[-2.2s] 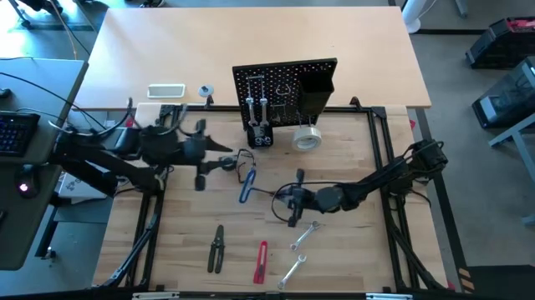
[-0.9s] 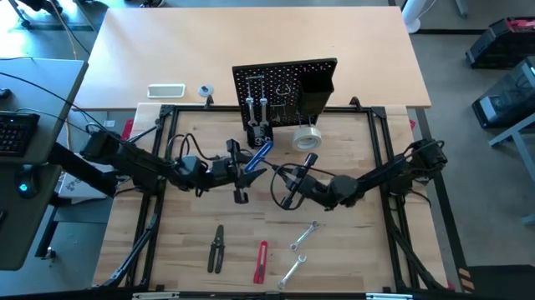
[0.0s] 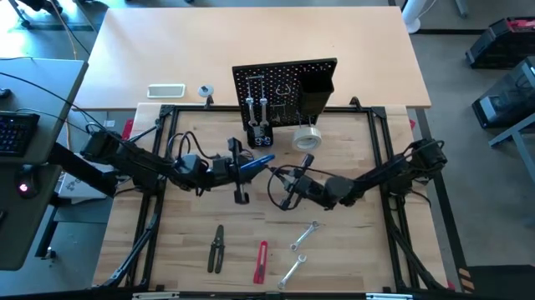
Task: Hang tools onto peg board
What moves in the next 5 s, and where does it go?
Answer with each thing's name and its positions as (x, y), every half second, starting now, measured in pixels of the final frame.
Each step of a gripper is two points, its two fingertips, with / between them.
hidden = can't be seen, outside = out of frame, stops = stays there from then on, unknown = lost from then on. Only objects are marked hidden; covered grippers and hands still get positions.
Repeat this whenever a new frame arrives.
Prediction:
blue T-handle hex key: (262, 165) (261, 169) (271, 176) (272, 177) (271, 175) (291, 165) (309, 151) (323, 120) (336, 89) (327, 80) (318, 71)
robot's left gripper: (267, 162)/(267, 163) (269, 167)/(269, 168) (278, 176)/(278, 177) (279, 177)/(278, 177) (279, 176)/(279, 178) (271, 167)/(269, 176) (263, 166)/(261, 177) (263, 167)/(261, 179) stops
robot's right gripper: (272, 168)/(272, 168) (281, 175)/(285, 168) (274, 181)/(278, 171) (269, 180)/(272, 172) (267, 174)/(267, 173) (276, 166)/(276, 166) (301, 149)/(301, 149) (321, 124)/(321, 124) (322, 88)/(322, 88) (308, 73)/(308, 73) (308, 73)/(308, 73)

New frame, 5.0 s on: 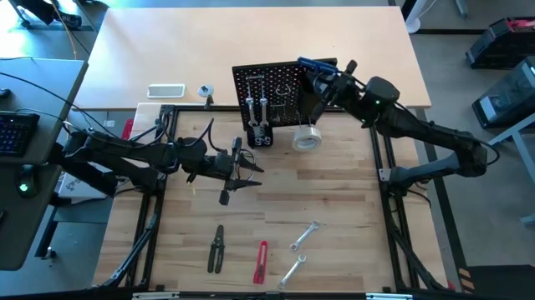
blue T-handle hex key: (318, 71) (315, 73) (315, 76) (320, 80) (325, 84) (332, 87) stops
robot's left gripper: (264, 171)/(262, 182) (264, 172)/(262, 183) (264, 172)/(262, 183) (264, 172)/(262, 183) (264, 171)/(262, 182) (264, 170)/(262, 181) (264, 170)/(262, 181) (264, 171)/(262, 182) (251, 199)/(248, 209) (242, 217)/(240, 226) (241, 238)/(238, 246)
robot's right gripper: (308, 73)/(308, 73) (306, 78)/(306, 78) (309, 82)/(309, 82) (311, 84)/(314, 80) (316, 88)/(321, 81) (322, 90)/(329, 82) (328, 95)/(334, 88) (328, 109)/(333, 101) (330, 161)/(332, 154) (314, 204)/(314, 197) (307, 224)/(304, 216)

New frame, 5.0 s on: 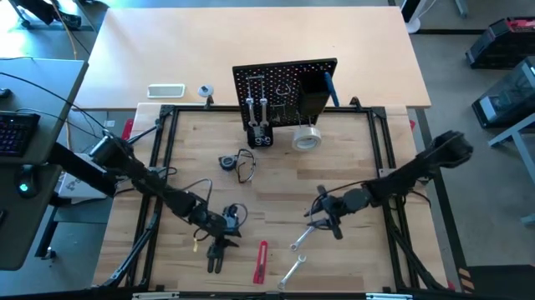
red utility knife: (261, 262) (261, 262) (261, 262) (261, 262) (260, 262) (268, 248) (276, 229) (276, 223) stops
robot's left gripper: (241, 238)/(238, 246) (242, 245)/(241, 253) (244, 250)/(242, 258) (245, 248)/(243, 256) (248, 246)/(246, 254) (248, 245)/(247, 253) (248, 245)/(247, 253) (250, 245)/(249, 253) (258, 231)/(257, 240) (264, 229)/(265, 243) (271, 224)/(271, 240)
robot's right gripper: (307, 224)/(304, 216) (282, 240)/(278, 232) (267, 254)/(262, 248) (268, 256)/(262, 251) (267, 257)/(261, 252) (277, 242)/(275, 241) (288, 223)/(287, 222) (285, 225)/(284, 224) (282, 225)/(279, 220) (276, 228)/(270, 217) (275, 227)/(273, 222)

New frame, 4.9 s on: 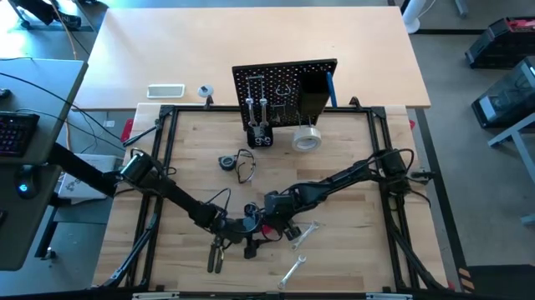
red utility knife: (272, 223) (272, 225) (270, 215) (269, 210) (269, 211) (269, 209) (275, 210) (279, 212) stops
robot's left gripper: (271, 225)/(272, 241) (264, 222)/(266, 237) (266, 222)/(268, 237) (268, 207)/(270, 222) (267, 202)/(268, 216) (264, 204)/(264, 212) (265, 205)/(264, 212) (268, 205)/(267, 212) (272, 207)/(270, 214) stops
robot's right gripper: (276, 227)/(273, 222) (275, 225)/(274, 225) (274, 214)/(274, 214) (280, 215)/(278, 209) (285, 216)/(282, 206) (285, 215)/(284, 205) (285, 212)/(284, 202) (282, 215)/(281, 205) (275, 217)/(275, 208) (276, 217)/(275, 212) (275, 217)/(275, 213)

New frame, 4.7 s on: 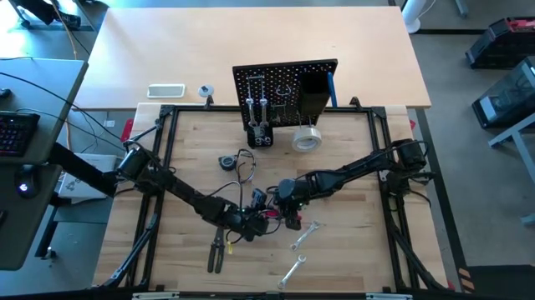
red utility knife: (283, 216) (283, 211) (291, 190) (293, 173) (294, 162) (295, 153) (299, 143) (302, 124) (304, 93) (306, 78) (308, 79)
robot's left gripper: (273, 208)/(271, 214) (270, 202)/(269, 212) (256, 195)/(257, 208) (250, 200)/(253, 214) (252, 206)/(255, 219) stops
robot's right gripper: (275, 217)/(275, 213) (277, 214)/(277, 212) (283, 189)/(283, 186) (283, 173)/(283, 170) (284, 161)/(285, 157) (286, 148)/(287, 144) (289, 139)/(290, 135) (294, 122)/(296, 118) (298, 87)/(301, 83) (299, 71)/(302, 68) (299, 69)/(302, 66)

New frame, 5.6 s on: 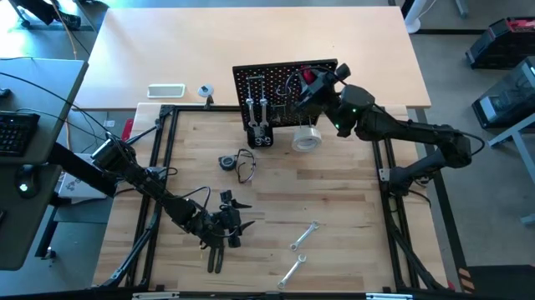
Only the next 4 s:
red utility knife: (310, 80) (315, 85) (321, 91) stops
robot's left gripper: (252, 207)/(255, 221) (252, 207)/(255, 221) (252, 217)/(252, 231) (245, 227)/(245, 241) (235, 231)/(235, 244) (219, 237)/(220, 250) (200, 246)/(202, 258) (204, 244)/(207, 255) (219, 233)/(222, 244)
robot's right gripper: (300, 72)/(306, 66) (294, 80)/(305, 70) (284, 121)/(293, 109) (289, 178)/(292, 166) (290, 207)/(290, 195) (291, 212)/(291, 200) stops

